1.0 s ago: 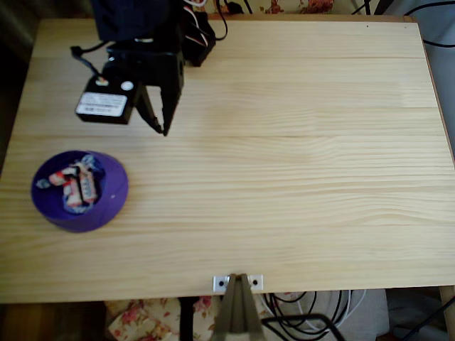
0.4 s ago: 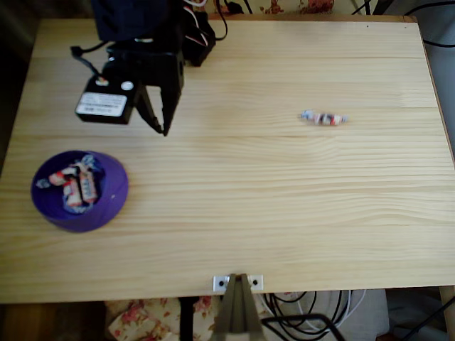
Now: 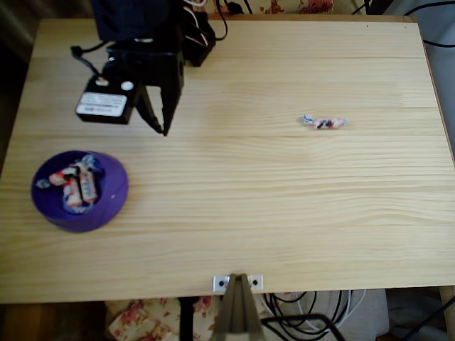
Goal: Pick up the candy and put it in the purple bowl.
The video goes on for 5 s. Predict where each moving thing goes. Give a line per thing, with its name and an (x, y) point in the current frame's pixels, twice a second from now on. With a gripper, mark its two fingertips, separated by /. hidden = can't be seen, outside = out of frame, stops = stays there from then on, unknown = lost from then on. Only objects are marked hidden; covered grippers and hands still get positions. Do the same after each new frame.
wrapped candy: (325, 123) (325, 123) (325, 123) (325, 123) (325, 123) (325, 123) (325, 123) (325, 123) (325, 123) (302, 123) (264, 122)
gripper: (166, 136)/(166, 136) (153, 135)/(153, 135) (155, 135)/(155, 135) (194, 126)/(193, 126) (265, 76)/(264, 77) (315, 74)/(312, 81) (327, 97)/(322, 111) (330, 105)/(325, 120) (326, 121)/(321, 134) (328, 122)/(326, 127) (314, 122)/(310, 127)

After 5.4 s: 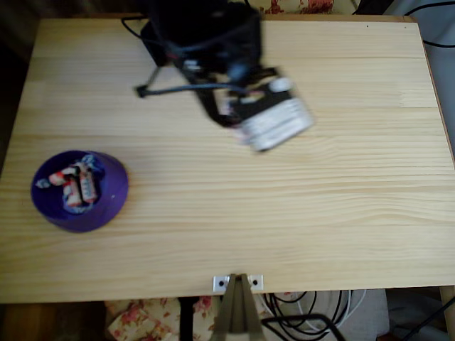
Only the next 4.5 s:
wrapped candy: (234, 122) (115, 141) (73, 164) (79, 169) (84, 170) stops
gripper: (239, 123)/(232, 126) (129, 139)/(121, 138) (80, 163)/(72, 161) (78, 174)/(70, 171) (72, 173)/(60, 168) (40, 132)/(40, 132) (106, 104)/(106, 104) (129, 103)/(129, 103) (145, 120)/(145, 120) (155, 128)/(155, 128)

